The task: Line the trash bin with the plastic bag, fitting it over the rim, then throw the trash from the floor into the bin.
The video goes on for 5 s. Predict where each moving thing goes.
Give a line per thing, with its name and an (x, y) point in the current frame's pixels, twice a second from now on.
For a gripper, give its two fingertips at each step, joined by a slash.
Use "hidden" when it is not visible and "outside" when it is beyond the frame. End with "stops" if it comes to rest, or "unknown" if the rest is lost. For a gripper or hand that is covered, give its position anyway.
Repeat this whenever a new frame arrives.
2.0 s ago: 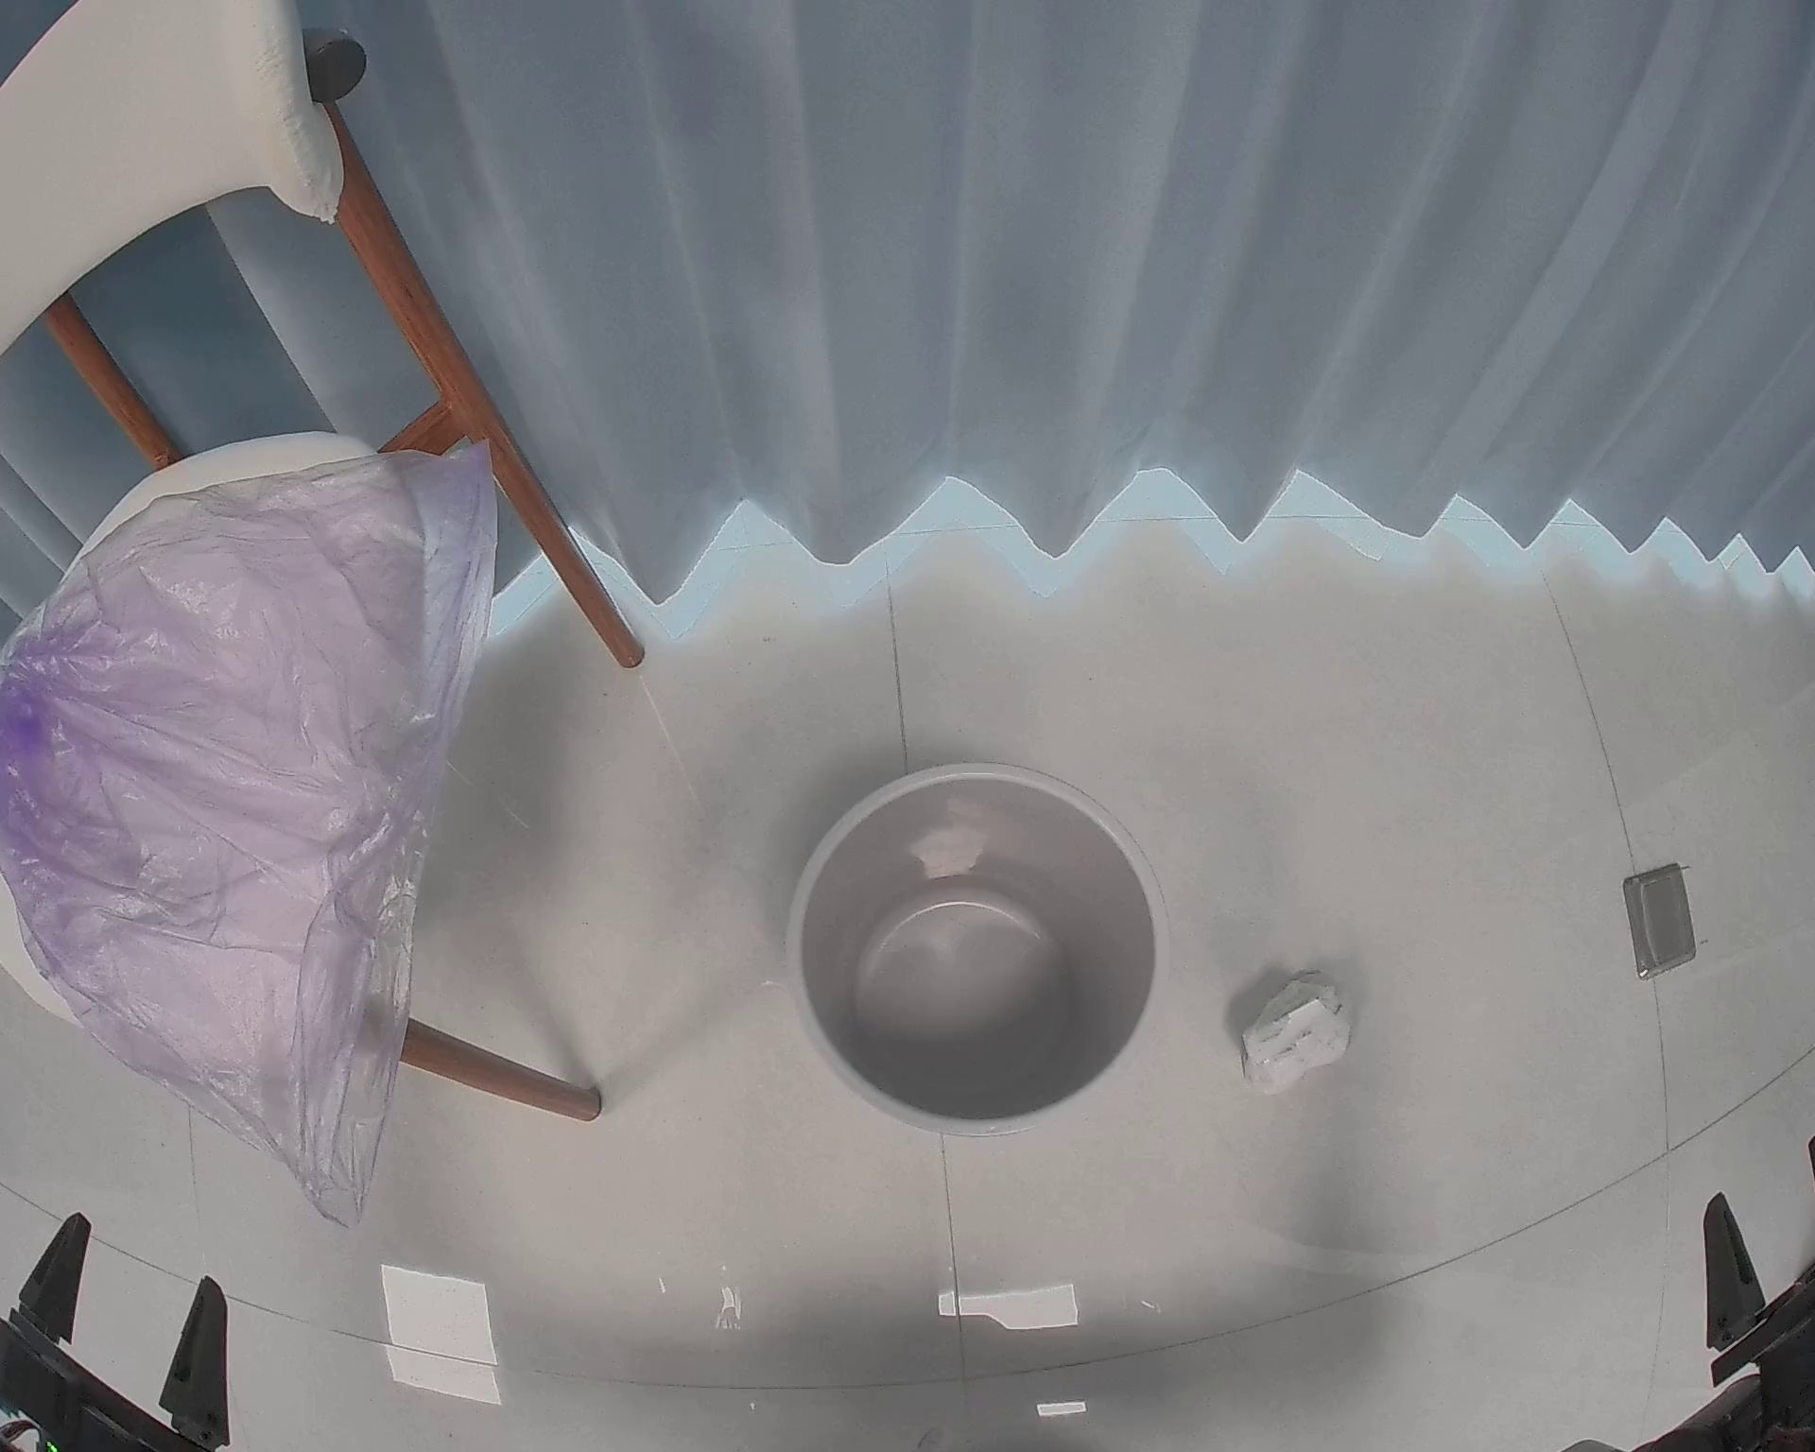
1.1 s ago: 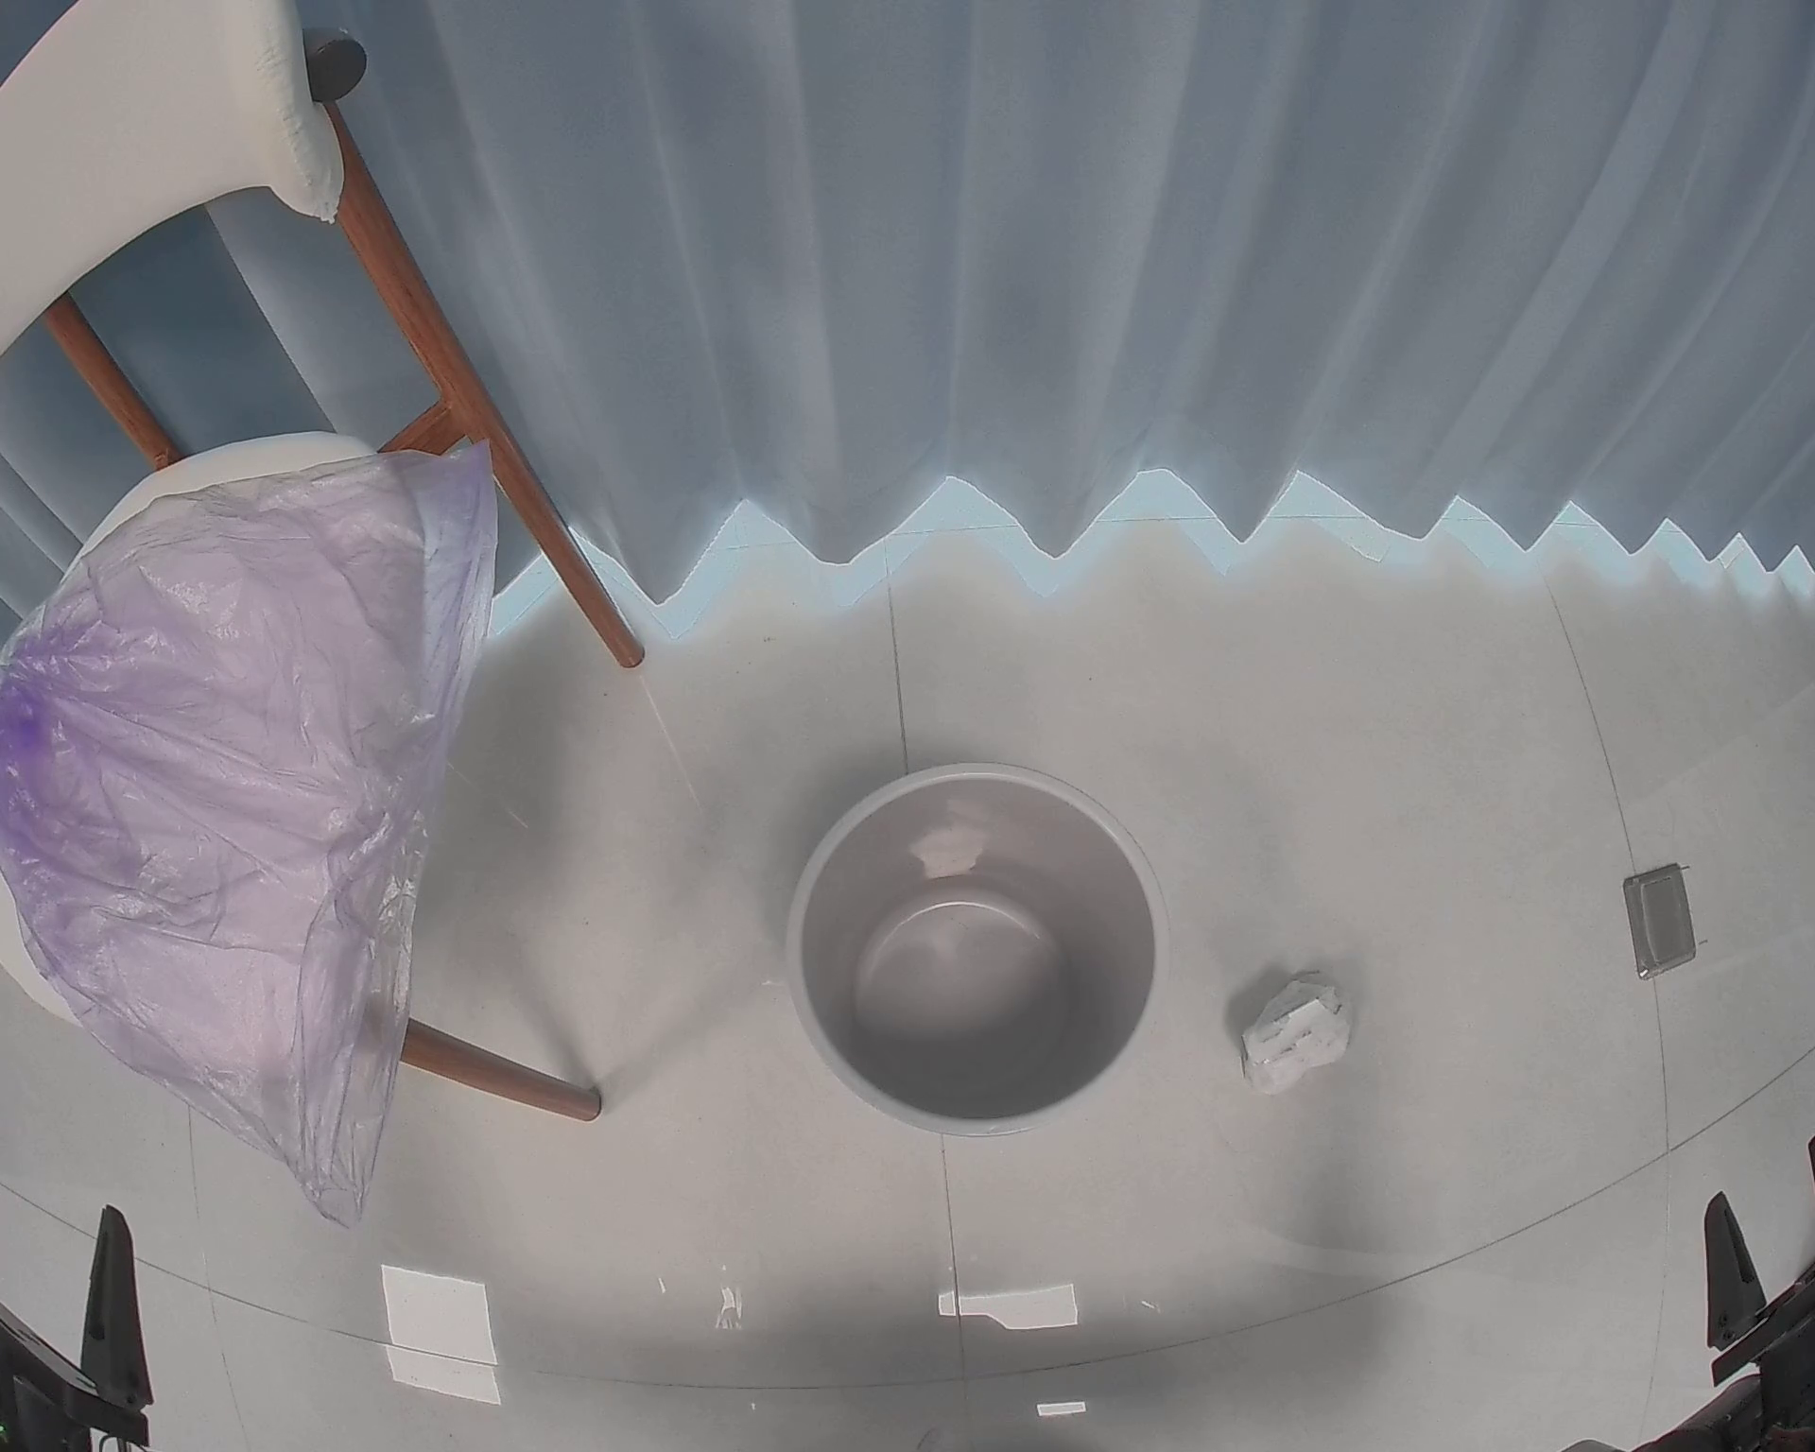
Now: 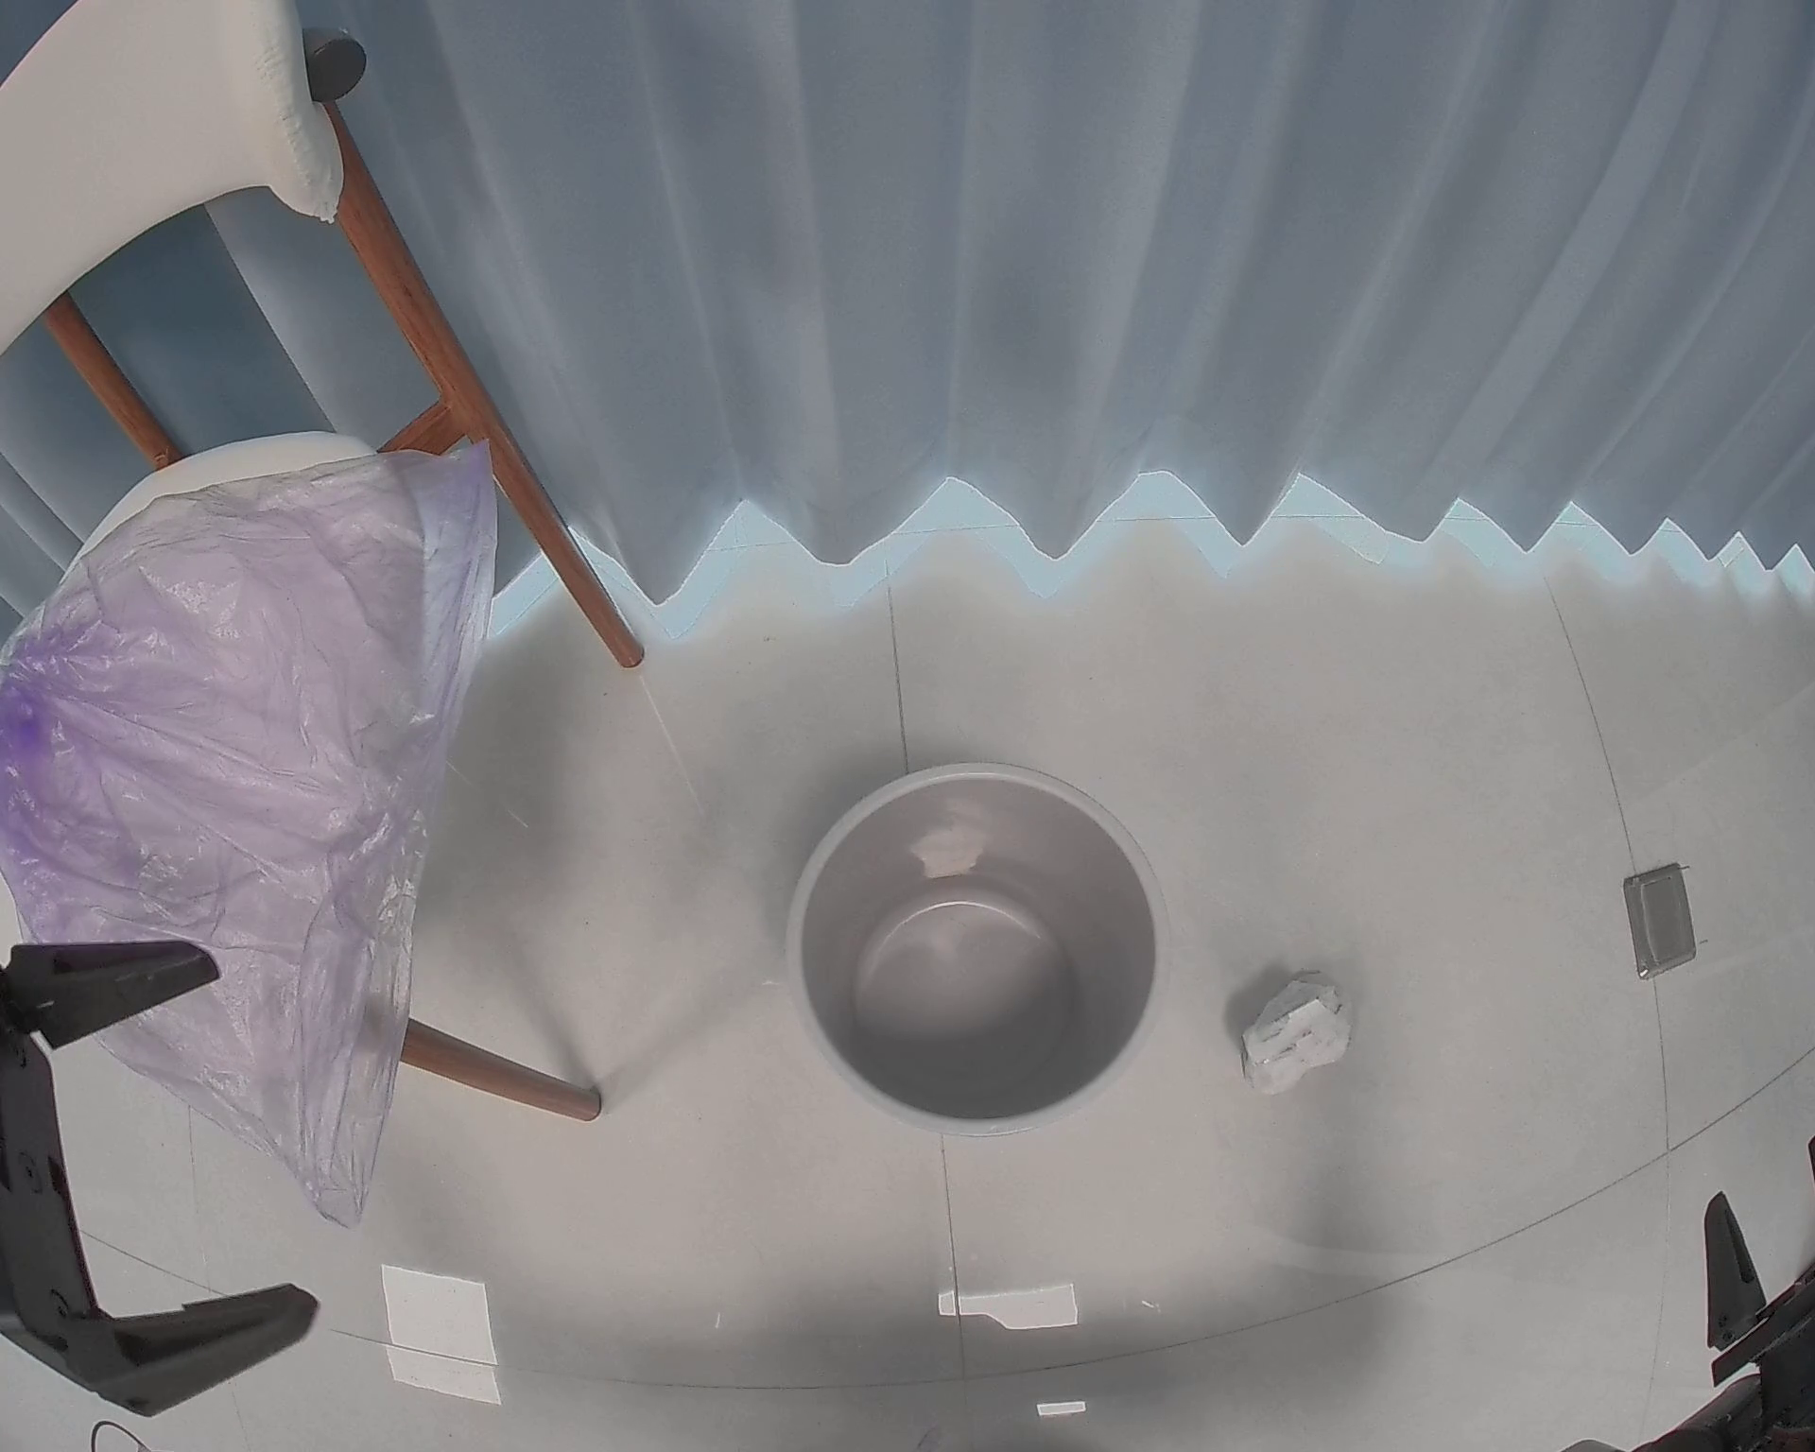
purple plastic bag: (250, 786) (250, 786) (250, 786) (250, 786) (250, 786) (244, 780) (244, 768) (266, 759) (282, 748) (314, 729) (547, 735)
robot's left gripper: (206, 966)/(293, 1297) (443, 871)/(573, 1195) (326, 748)/(527, 929) (323, 753)/(504, 886) (337, 753)/(503, 876) (356, 739)/(440, 797) (368, 738)/(377, 743) (420, 746)/(428, 748) (313, 595)/(314, 588) (355, 437)/(349, 423) (894, 221)/(901, 198)

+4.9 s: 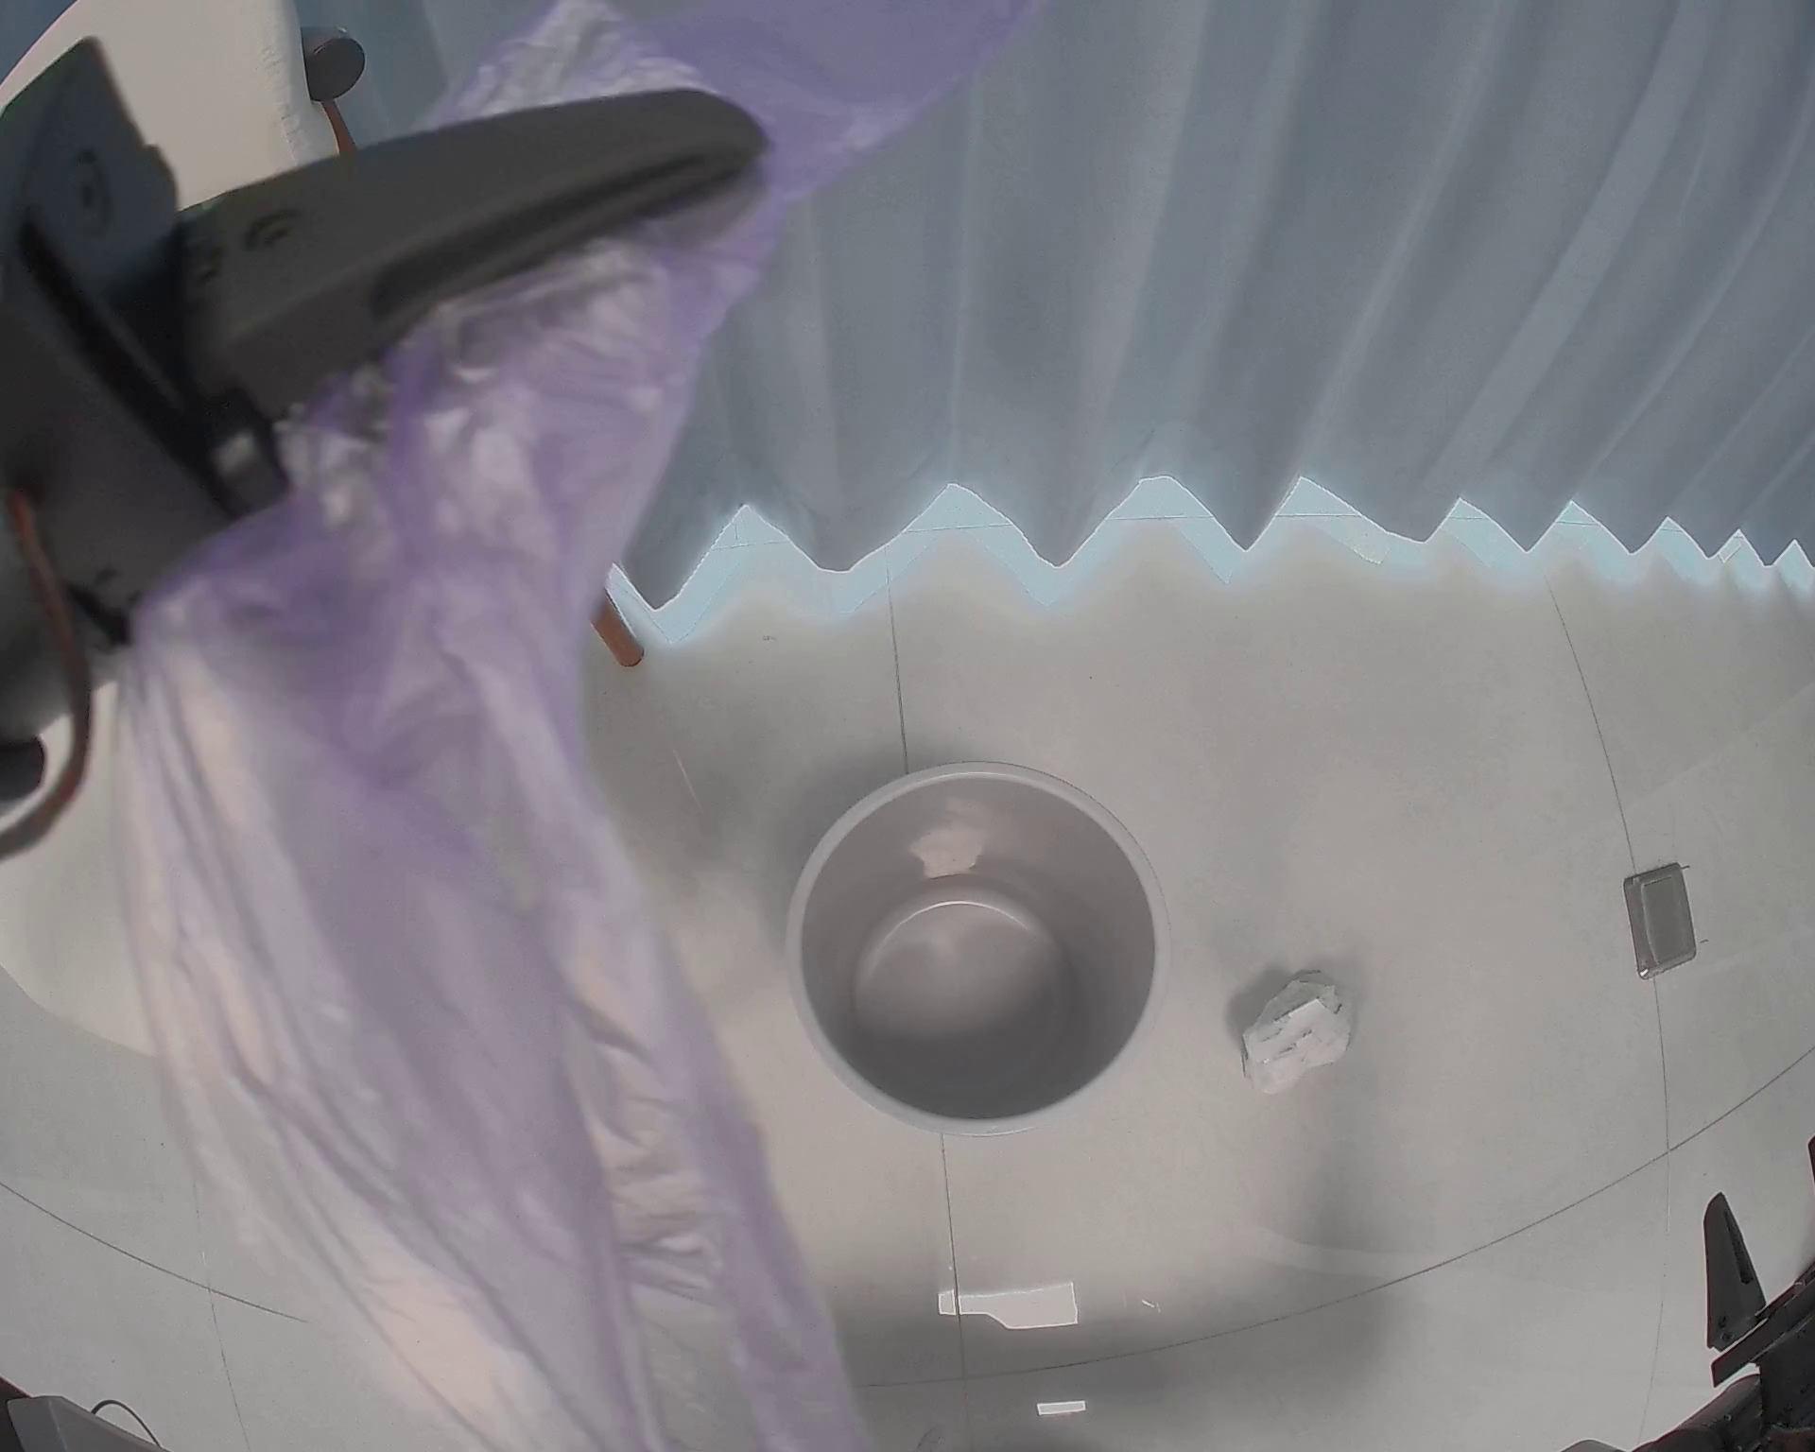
purple plastic bag: (459, 720) (896, 791) (928, 851) (942, 893) (913, 930) (950, 1001) (957, 1015) (963, 1030) (970, 1044) (987, 1016) (983, 1008)
robot's left gripper: (769, 157)/(772, 133) (1120, 383)/(1132, 368) (1041, 758)/(1052, 756) (908, 765)/(916, 764) (925, 766)/(933, 766) (984, 873)/(992, 875) (966, 963)/(975, 967) (924, 999)/(932, 1003) (936, 943)/(944, 946) (951, 912)/(959, 914) (941, 895)/(948, 897)
robot's right gripper: (1718, 1204)/(1812, 1150) (1719, 1204)/(1813, 1150) (1719, 1204)/(1813, 1150) (1718, 1204)/(1812, 1150) (1718, 1204)/(1812, 1150) (1762, 1162)/outside (1696, 1037)/(1755, 1019) (1453, 978)/(1546, 965) (1320, 1013)/(1421, 986) (1177, 1236)/(1282, 1163) (1060, 1369)/(1067, 1364)

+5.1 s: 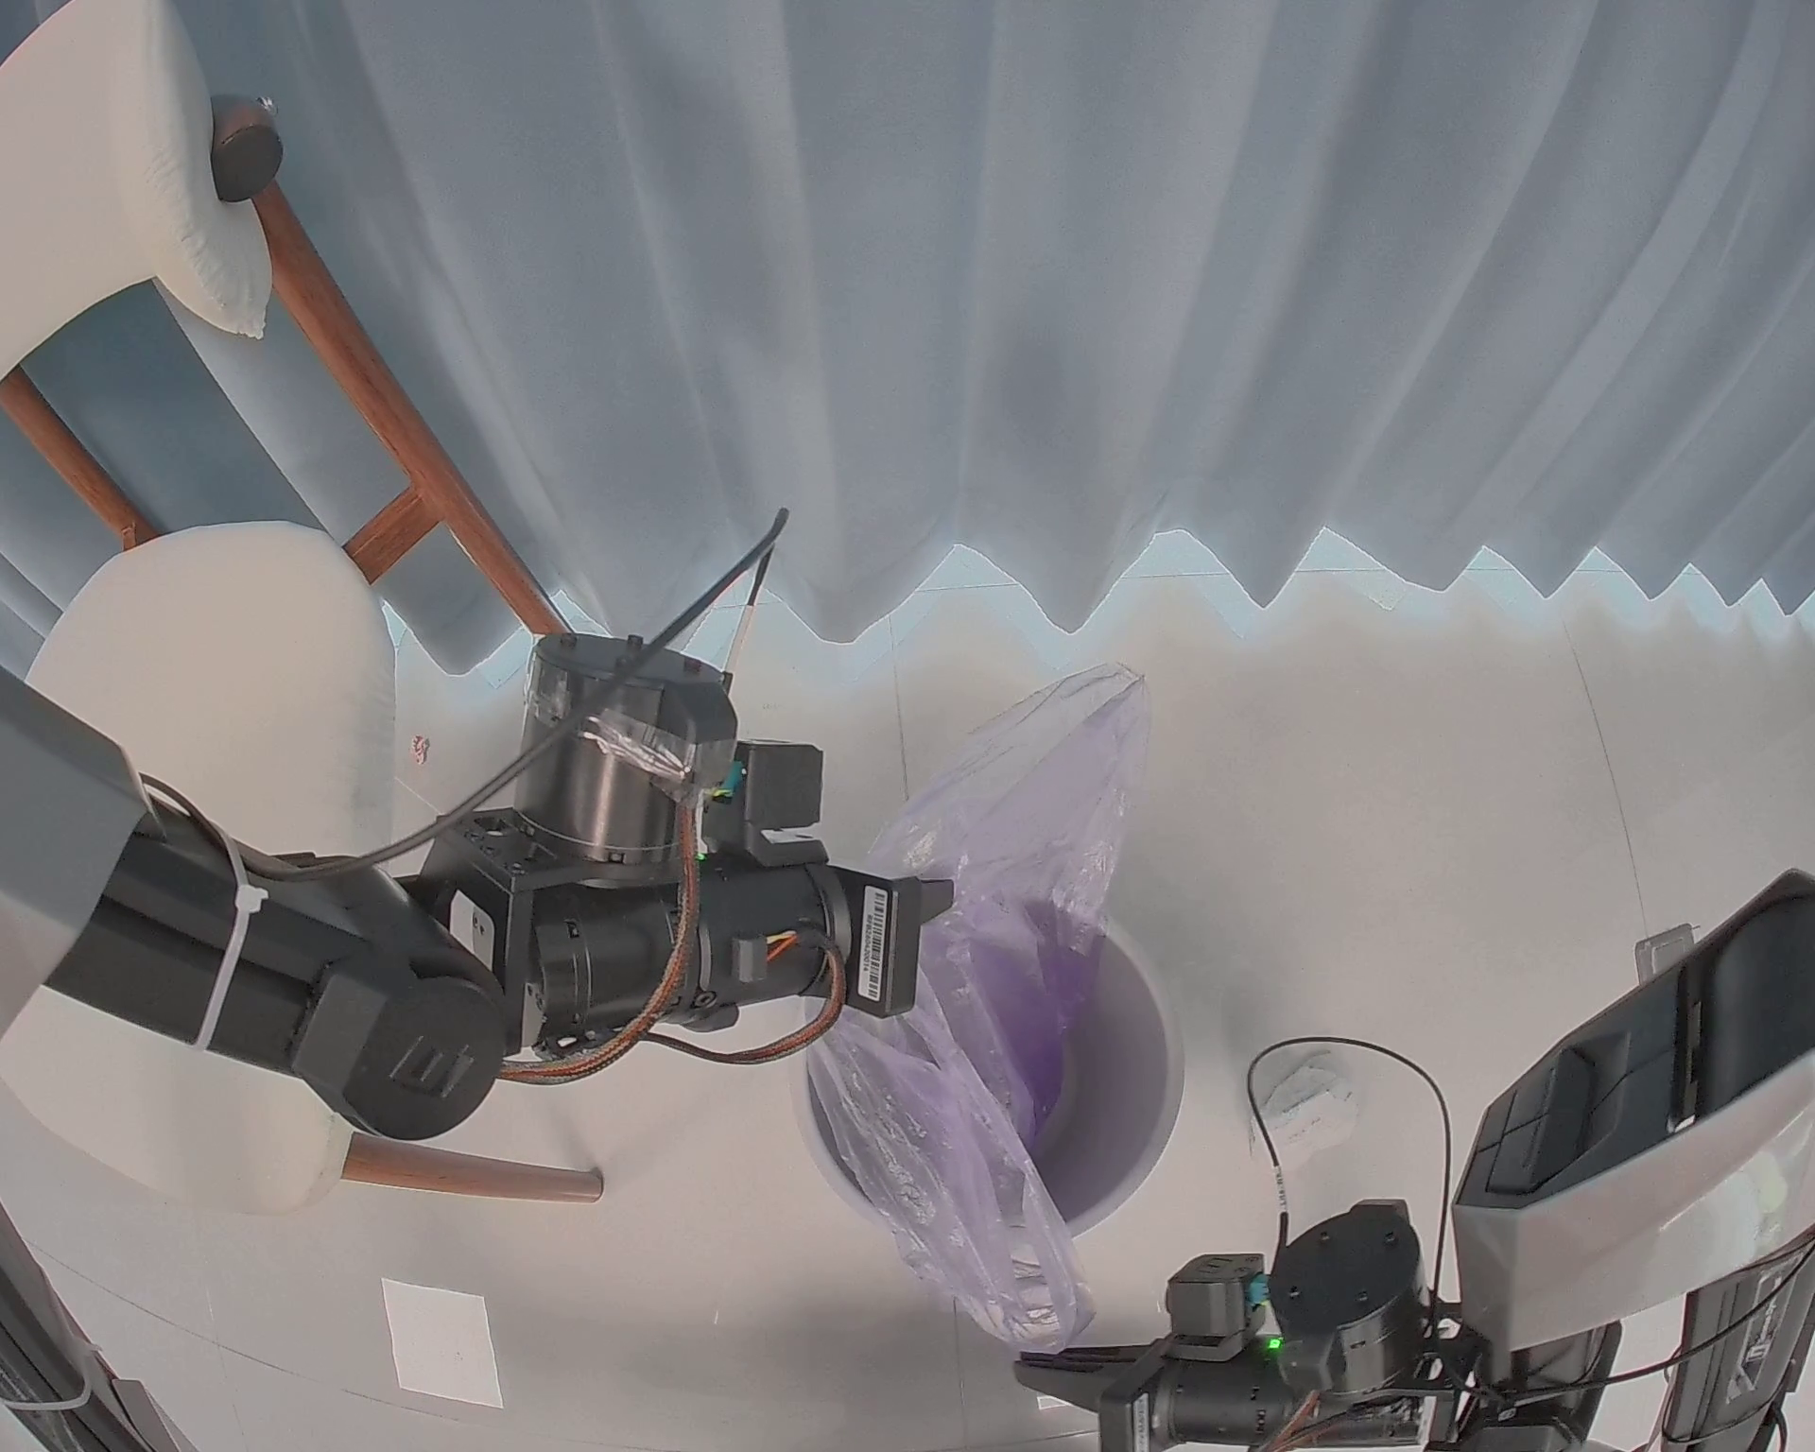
purple plastic bag: (981, 1007) (993, 964) (1008, 976) (990, 1032) (992, 1068) (1001, 1089) (996, 1089) (982, 1083) (983, 1075) (995, 1089) (999, 1089)
robot's left gripper: (940, 894)/(948, 896) (937, 887)/(945, 888) (960, 952)/(968, 955) (937, 997)/(945, 1000) (916, 1066)/(924, 1070) (928, 1076)/(936, 1081) (922, 1084)/(930, 1090) (907, 1073)/(914, 1079) (898, 1076)/(905, 1081) (905, 1099)/(912, 1105) (909, 1100)/(916, 1106)
robot's right gripper: (1031, 1372)/(1037, 1367) (900, 1161)/(907, 1159) (956, 1094)/(964, 1093) (1010, 1309)/(1018, 1305) (1320, 1071)/(1325, 1072) (1297, 957)/(1303, 957) (1147, 868)/(1153, 867) (985, 1016)/(991, 1012) (1140, 950)/(1147, 949) (1137, 1158)/(1199, 1166) (1034, 1118)/(1126, 1177)

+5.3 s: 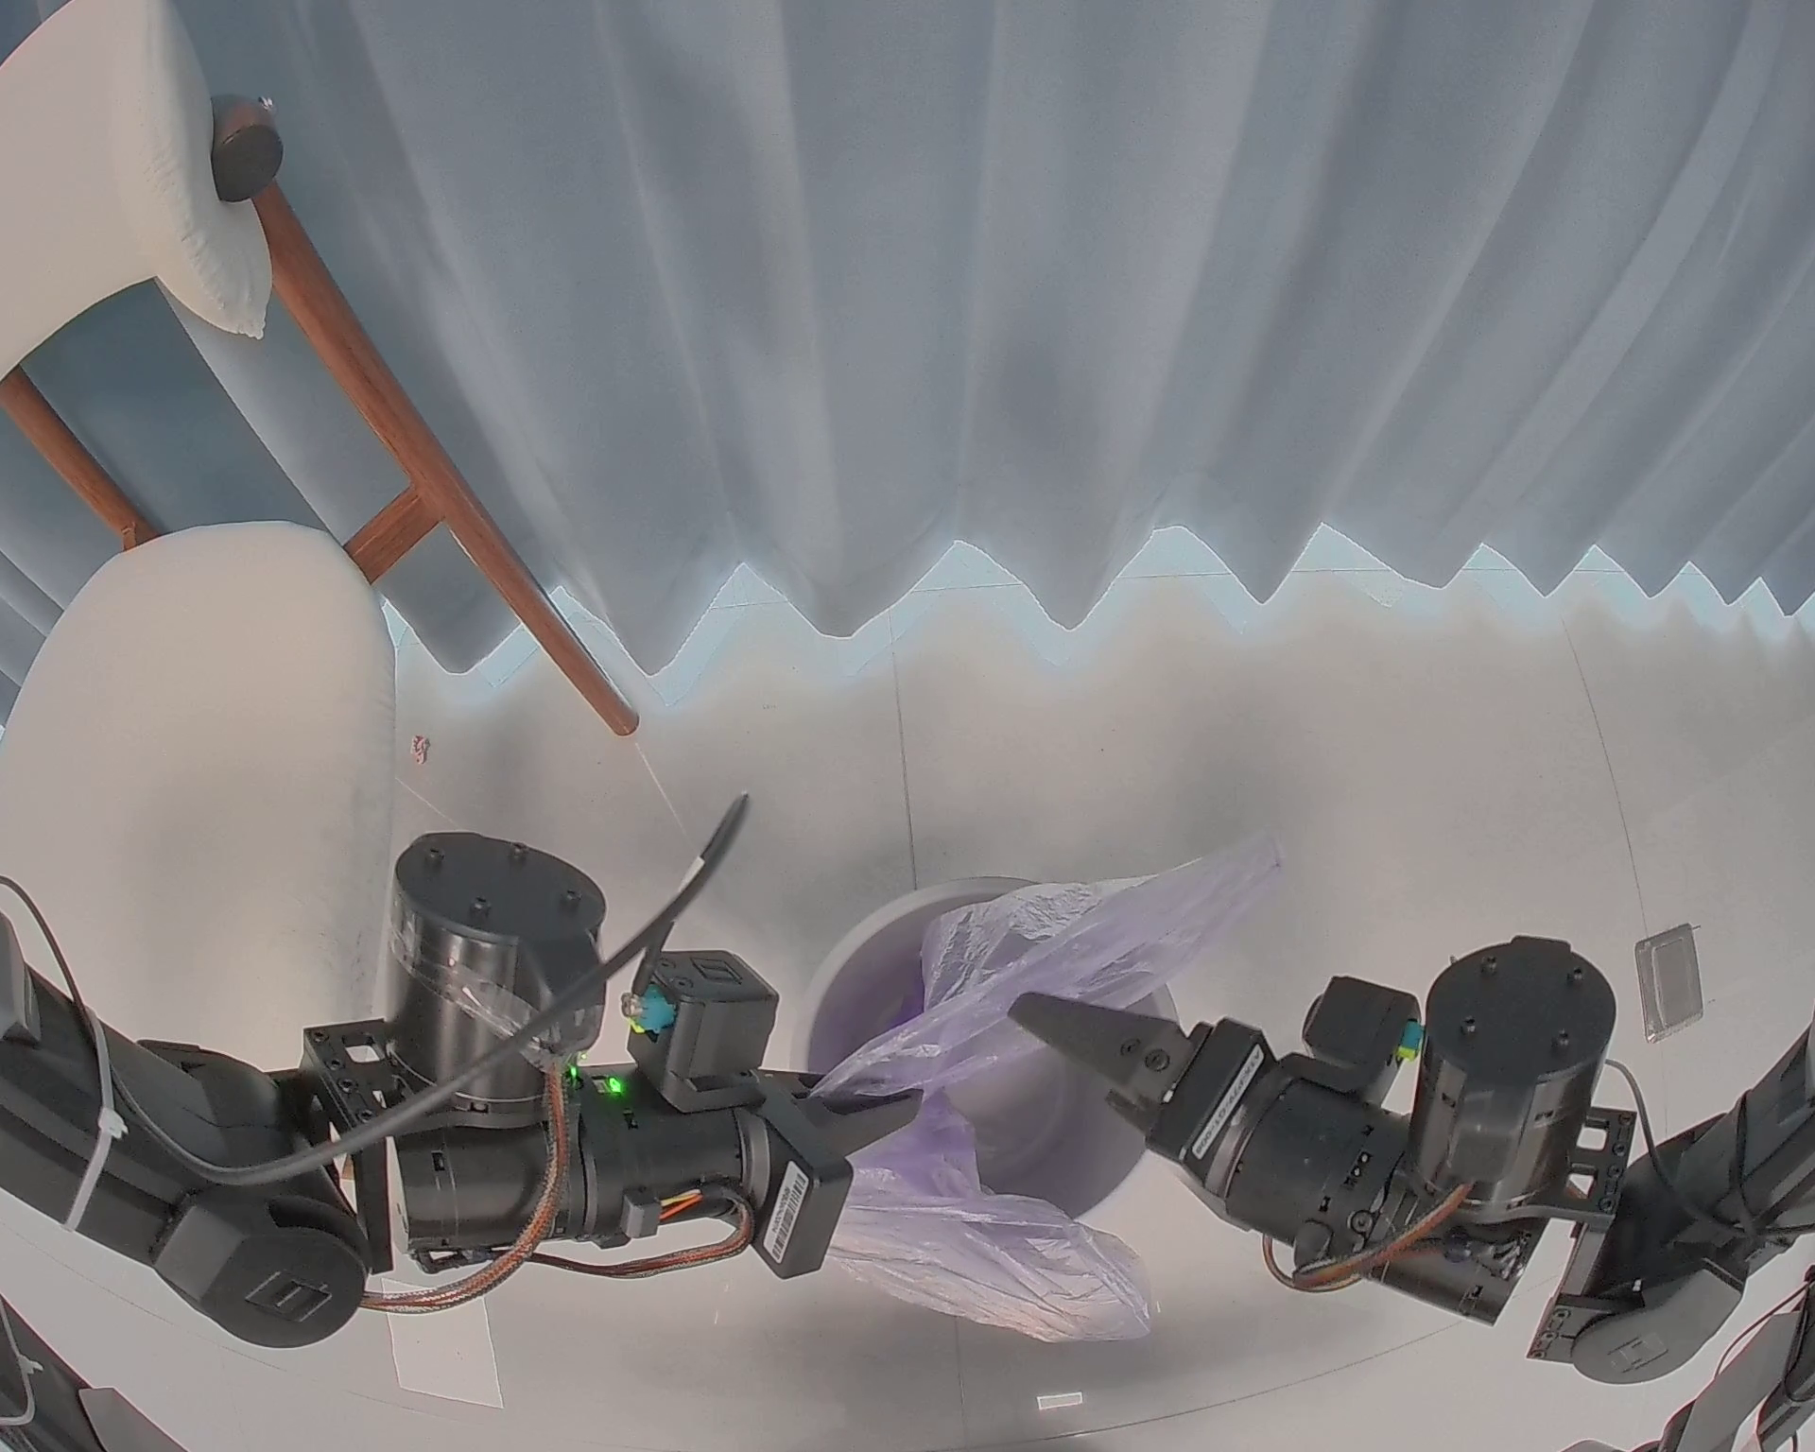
purple plastic bag: (1001, 1089) (1001, 1089) (996, 1082) (993, 1079) (995, 1080) (994, 1080) (991, 1082) (988, 1085) (981, 1084) (970, 1080) (964, 1080)
robot's left gripper: (908, 1097)/(915, 1104) (909, 1091)/(917, 1097) (900, 1080)/(907, 1086) (893, 1076)/(901, 1082) (894, 1074)/(902, 1080) (890, 1092)/(897, 1099) (889, 1092)/(896, 1099) (882, 1092)/(904, 1111) (792, 1085)/(941, 1197) (749, 1119)/(896, 1223) (719, 1154)/(861, 1244)
robot's right gripper: (1027, 1017)/(1118, 1106) (1056, 997)/(1143, 1091) (1073, 1031)/(1159, 1119) (1059, 988)/(1144, 1084) (1043, 994)/(1132, 1086) (1038, 982)/(1128, 1073) (1011, 970)/(1102, 1057) (1045, 1031)/(1051, 1037) (1124, 985)/(1129, 991) (1155, 942)/(1160, 948) (1163, 939)/(1167, 945)

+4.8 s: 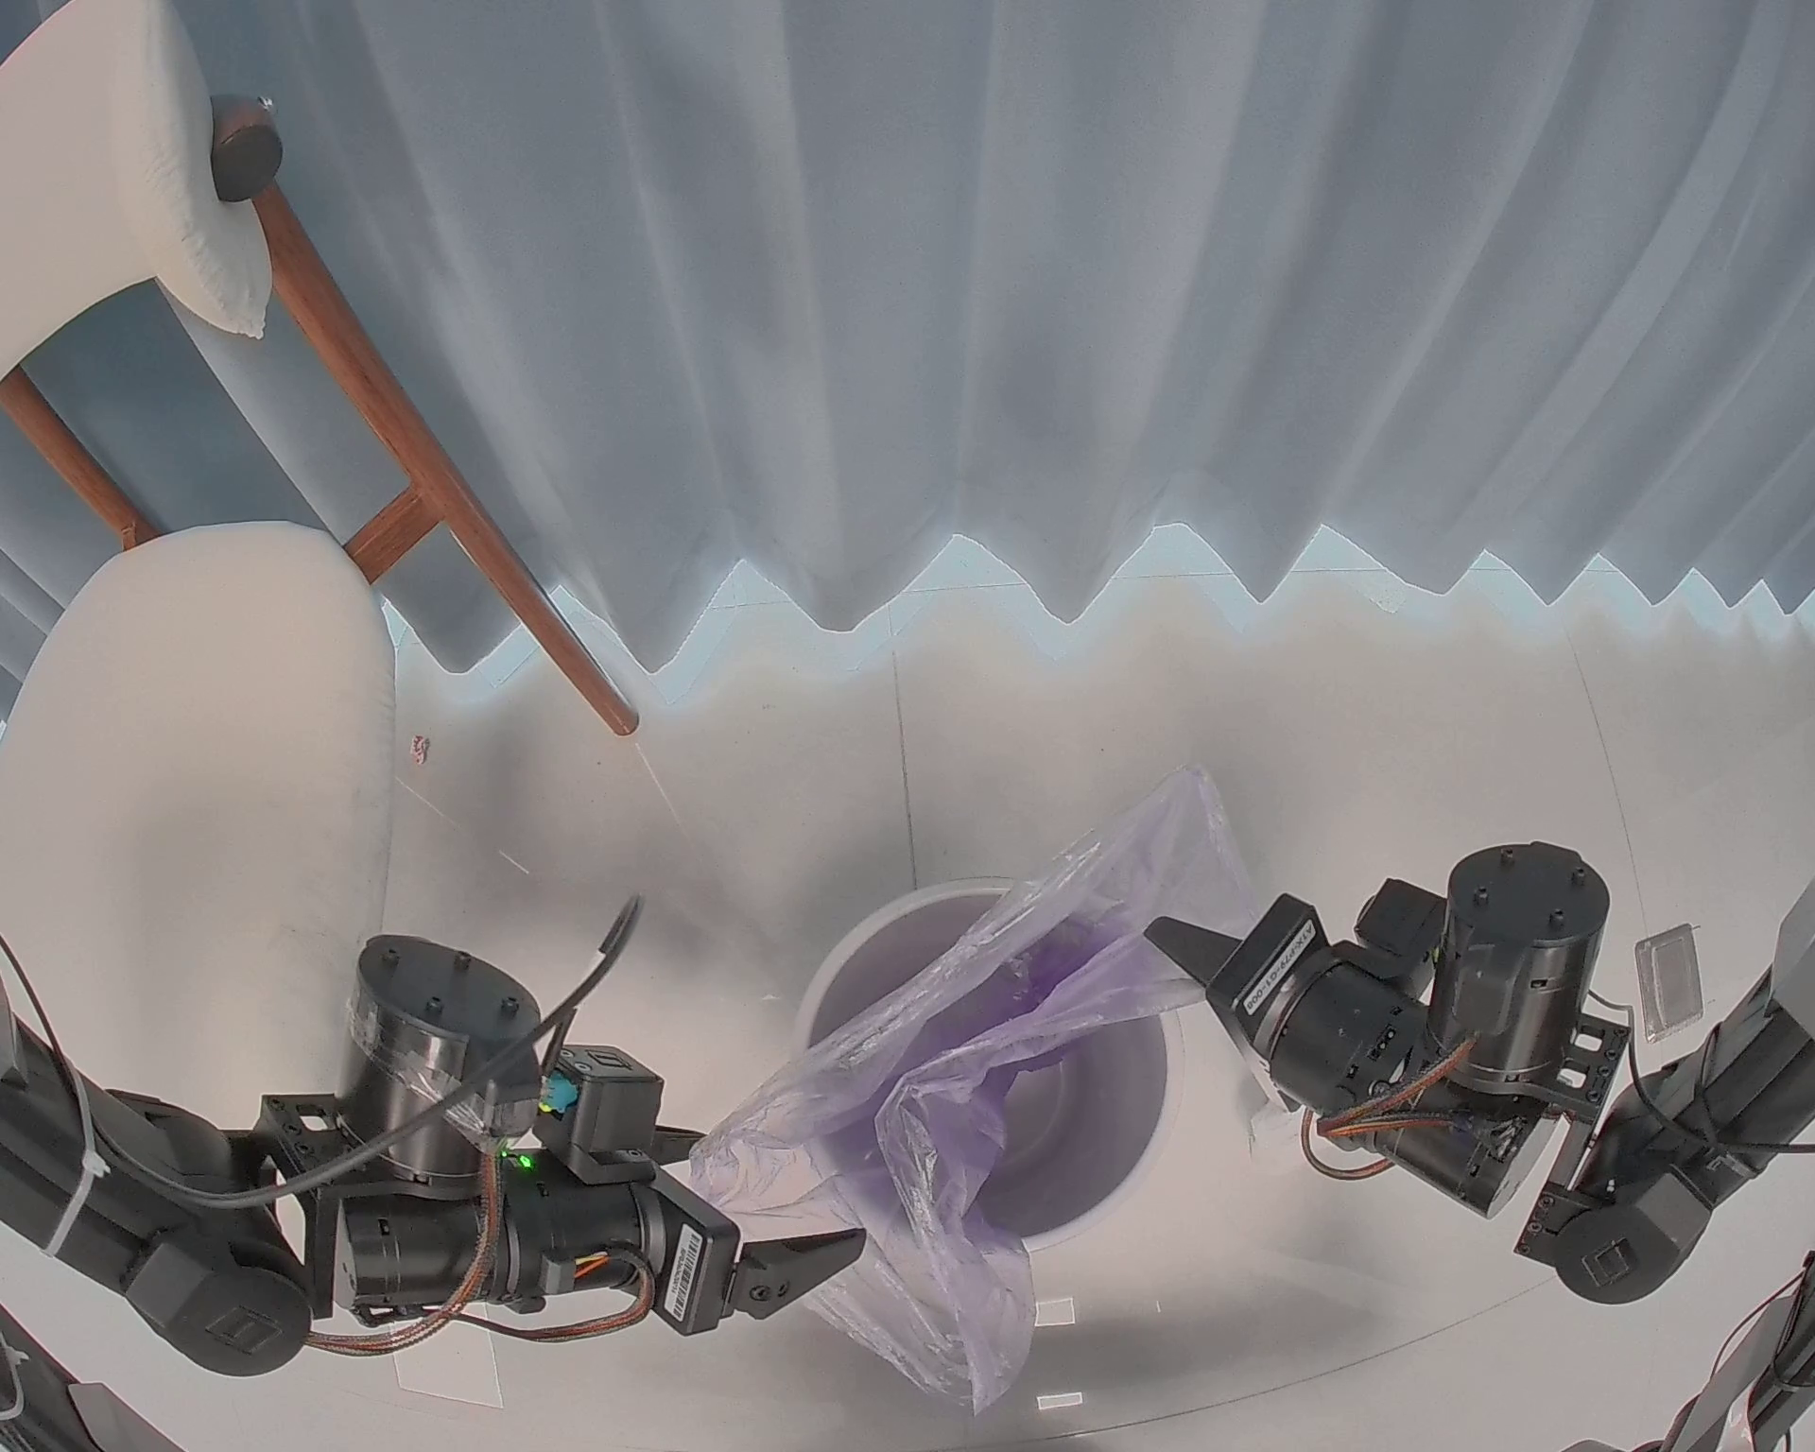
purple plastic bag: (964, 1078) (972, 1080) (993, 1080) (993, 1106) (967, 1095) (961, 1075) (981, 1083) (1106, 1092) (1098, 1075) (1112, 1066) (1112, 1061)
robot's left gripper: (714, 1147)/(858, 1241) (740, 1131)/(883, 1211) (811, 1182)/(828, 1192) (763, 1213)/(770, 1216) (784, 1190)/(791, 1191) (801, 1161)/(808, 1160) (839, 1160)/(845, 1159) (921, 1167)/(927, 1165) (956, 1164)/(962, 1163) (971, 1164)/(978, 1163) (973, 1163)/(980, 1162)
robot's right gripper: (1160, 937)/(1164, 943) (1172, 928)/(1176, 934) (1196, 922)/(1200, 929) (1204, 976)/(1208, 982) (1222, 962)/(1228, 966) (1196, 948)/(1202, 951) (1203, 948)/(1208, 952) (1292, 891)/(1302, 900) (1273, 951)/(1346, 1004) (1215, 1048)/(1310, 1051) (1160, 1080)/(1256, 1070)

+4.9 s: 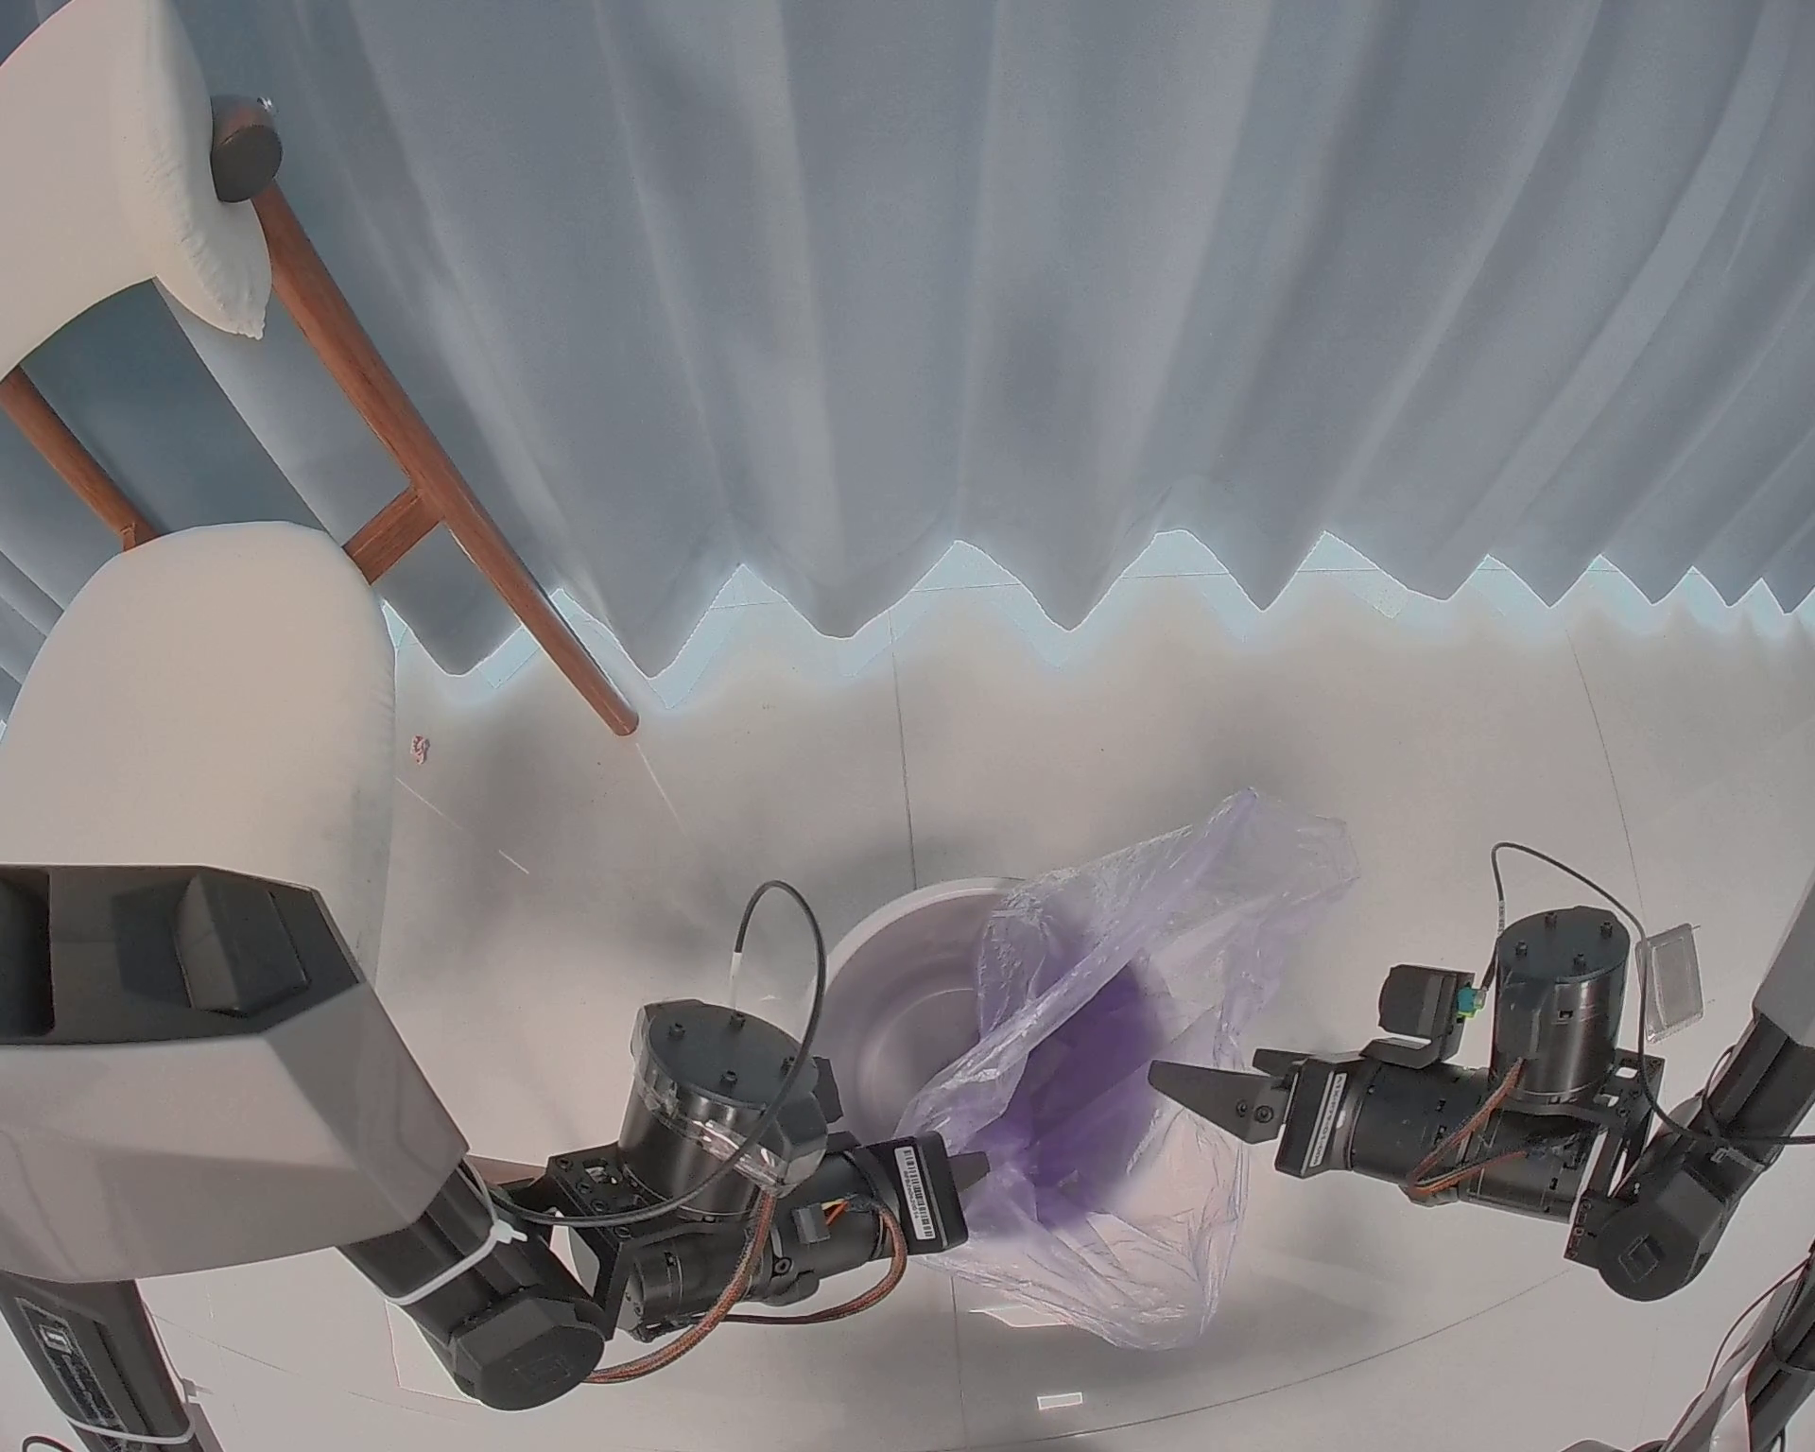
purple plastic bag: (1115, 1066) (1103, 1038) (1075, 1084) (1046, 1131) (1045, 1140) (1049, 1140) (1046, 1138) (1035, 1139) (1032, 1132) stops
robot's left gripper: (976, 1166)/(983, 1164) (891, 1138)/(898, 1137) (835, 1180)/(842, 1181) (776, 1232)/(783, 1234) (774, 1227)/(781, 1229) (699, 1211)/(837, 1255) (666, 1184)/(808, 1231) (625, 1214)/(764, 1257) (619, 1188)/(759, 1228) (697, 1186)/(831, 1261) (779, 1080)/(917, 1129)
robot's right gripper: (1161, 1077)/(1262, 1067) (1288, 1055)/(1294, 1055) (1240, 1114)/(1246, 1114) (1213, 1181)/(1219, 1180) (1208, 1181)/(1214, 1181) (1183, 1214)/(1295, 1204) (1202, 1152)/(1302, 1157) (1145, 1071)/(1227, 1106) (1119, 1022)/(1177, 1049) (1156, 1042)/(1161, 1045) (1146, 1060)/(1151, 1063)

